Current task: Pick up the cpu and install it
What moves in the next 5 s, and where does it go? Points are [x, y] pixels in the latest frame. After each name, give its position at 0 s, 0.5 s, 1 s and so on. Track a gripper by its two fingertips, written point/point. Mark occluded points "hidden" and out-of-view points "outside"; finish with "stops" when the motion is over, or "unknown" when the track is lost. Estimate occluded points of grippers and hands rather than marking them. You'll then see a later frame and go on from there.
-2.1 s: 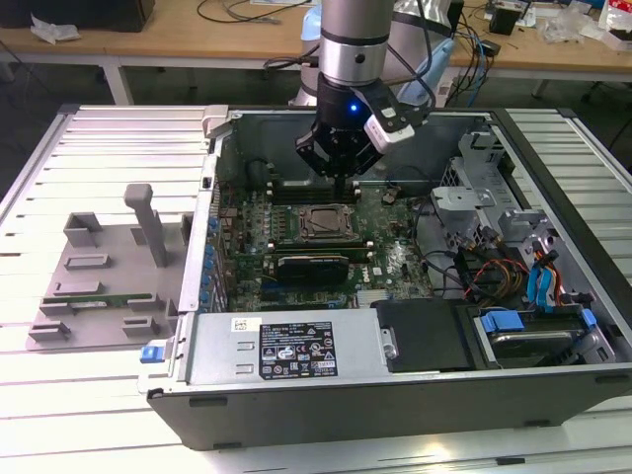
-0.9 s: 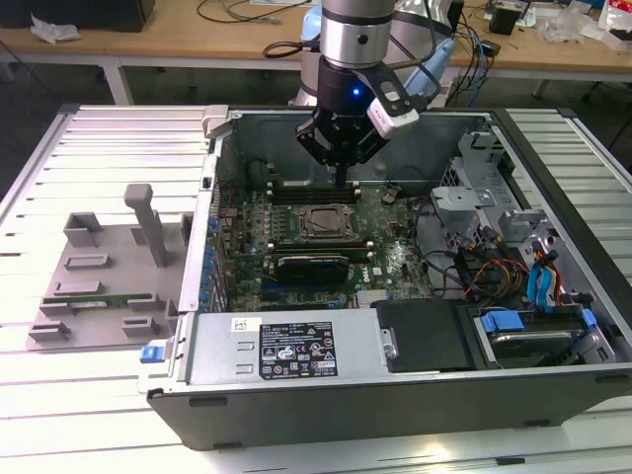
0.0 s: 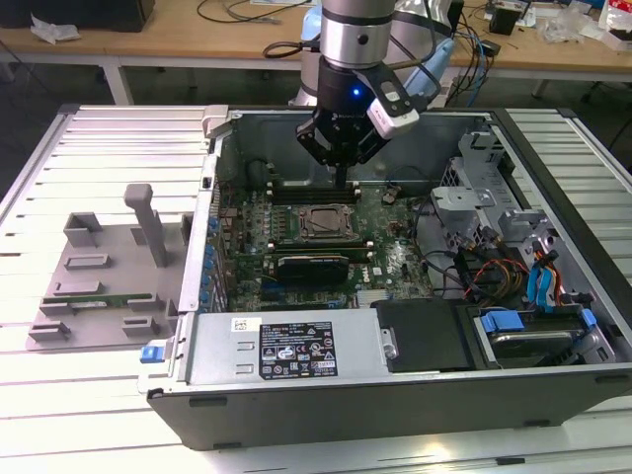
gripper: [339, 186]/[338, 186] [339, 191]/[339, 191] [341, 198]/[340, 198] [341, 201]/[341, 201] [342, 203]/[341, 203] [342, 204]/[342, 204] [343, 206]/[342, 206] [343, 207]/[343, 207] [343, 208]/[343, 208] [341, 215]/[341, 215] [337, 220]/[337, 220]

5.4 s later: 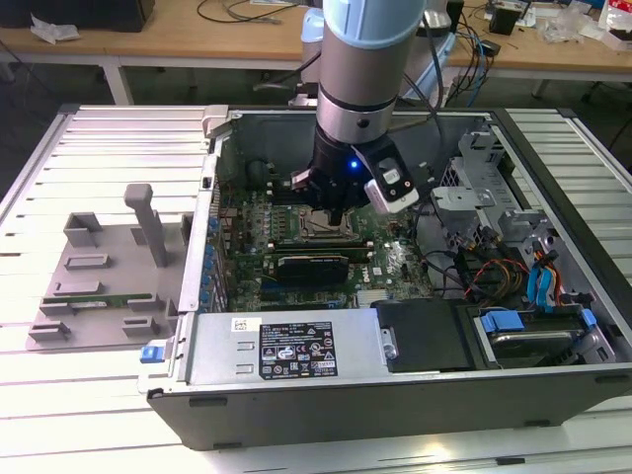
gripper: [335, 223]/[334, 223] [334, 226]/[333, 226] [332, 229]/[332, 229] [326, 231]/[325, 231] [318, 236]/[318, 236] [316, 238]/[315, 238] [314, 240]/[313, 240] [310, 242]/[310, 242] [299, 243]/[298, 243] stops

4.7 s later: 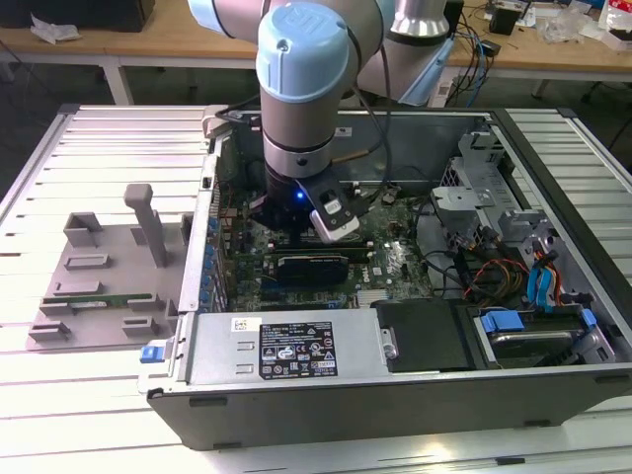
gripper: [296, 240]/[295, 241] [295, 240]/[295, 240] [295, 237]/[295, 237] [302, 231]/[301, 231] [308, 227]/[308, 227] [314, 224]/[314, 224] [317, 222]/[316, 222] [319, 220]/[319, 220] [322, 217]/[322, 217] [324, 211]/[323, 211] [324, 206]/[324, 206]

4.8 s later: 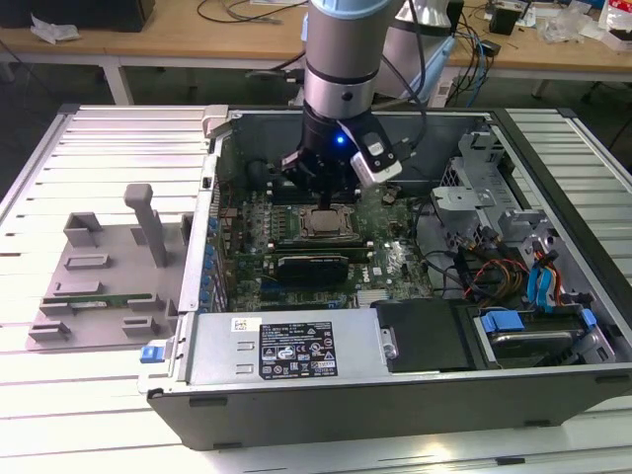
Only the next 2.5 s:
gripper: [324, 208]/[324, 208] [325, 204]/[324, 204] [325, 198]/[325, 198] [326, 192]/[325, 192] [326, 187]/[326, 187] [327, 184]/[326, 184]

